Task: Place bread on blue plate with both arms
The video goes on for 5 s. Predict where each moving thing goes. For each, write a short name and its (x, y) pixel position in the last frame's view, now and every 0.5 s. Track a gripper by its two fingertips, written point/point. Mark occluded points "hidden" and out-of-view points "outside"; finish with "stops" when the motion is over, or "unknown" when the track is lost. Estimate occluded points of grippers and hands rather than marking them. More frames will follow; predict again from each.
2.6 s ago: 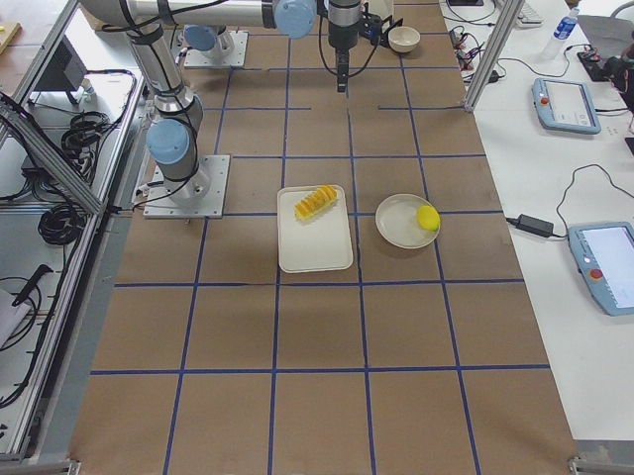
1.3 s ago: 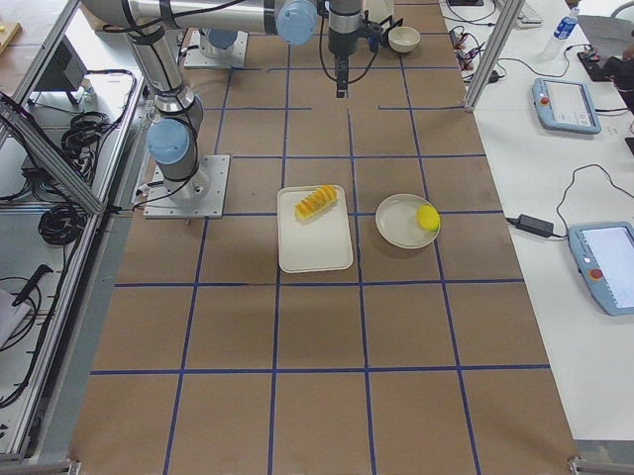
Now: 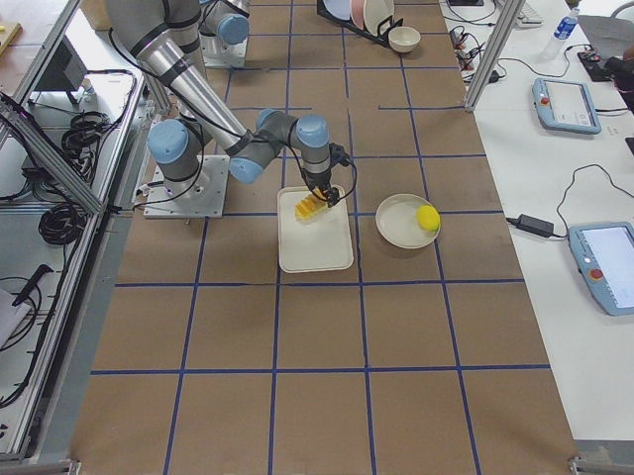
yellow ridged bread: (315, 202) (315, 202) (314, 202) (315, 192) (317, 166) (319, 141) (328, 106) (343, 64) (339, 58) (338, 61) (338, 71)
blue plate: (338, 4) (338, 4) (338, 4) (338, 4) hidden hidden hidden hidden (330, 18) (336, 42) (345, 79)
left gripper: (326, 207)/(317, 196) (321, 211)/(311, 200) (319, 209)/(311, 200) (318, 197)/(312, 190) (319, 172)/(315, 164) (320, 146)/(318, 138) (328, 111)/(329, 103) (342, 69)/(344, 62) (338, 63)/(340, 56) (337, 66)/(339, 59) (338, 76)/(339, 69)

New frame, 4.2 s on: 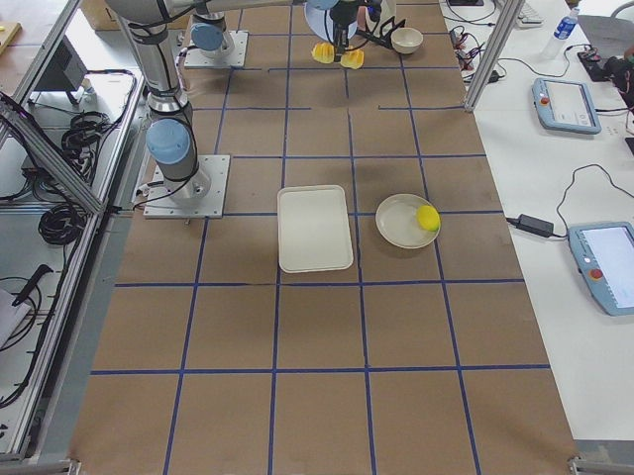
yellow ridged bread: (338, 55) (338, 65) (338, 74) (343, 80) (348, 85) (352, 90) (355, 96) (356, 101) (355, 106) (353, 110) (353, 111)
blue plate: (330, 18) (339, 56) (349, 93) (350, 101) (352, 106) stops
left gripper: (337, 60)/(339, 53) (337, 70)/(339, 63) (338, 79)/(339, 72) (343, 85)/(343, 78) (348, 90)/(348, 83) (352, 95)/(352, 88) (354, 101)/(354, 94) (356, 106)/(356, 99) (355, 108)/(355, 100) (354, 110)/(354, 102) (369, 106)/(368, 98)
right gripper: outside outside (362, 78)/(364, 75) (368, 81)/(371, 78) (372, 83)/(376, 80) outside outside outside outside outside outside

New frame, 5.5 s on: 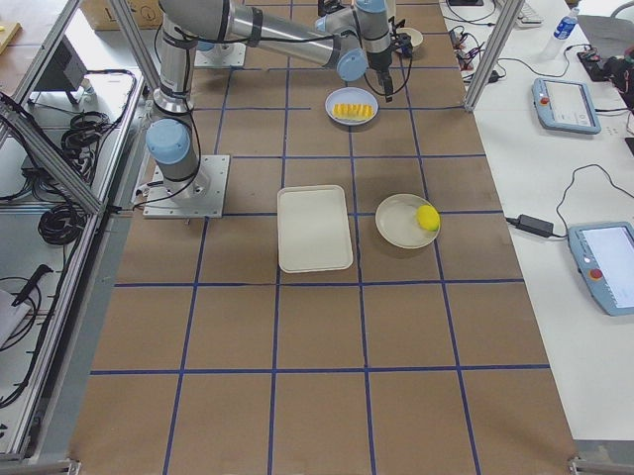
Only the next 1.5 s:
left gripper: (389, 101)/(387, 94) (376, 99)/(375, 93) (356, 95)/(356, 88) (333, 88)/(333, 81)

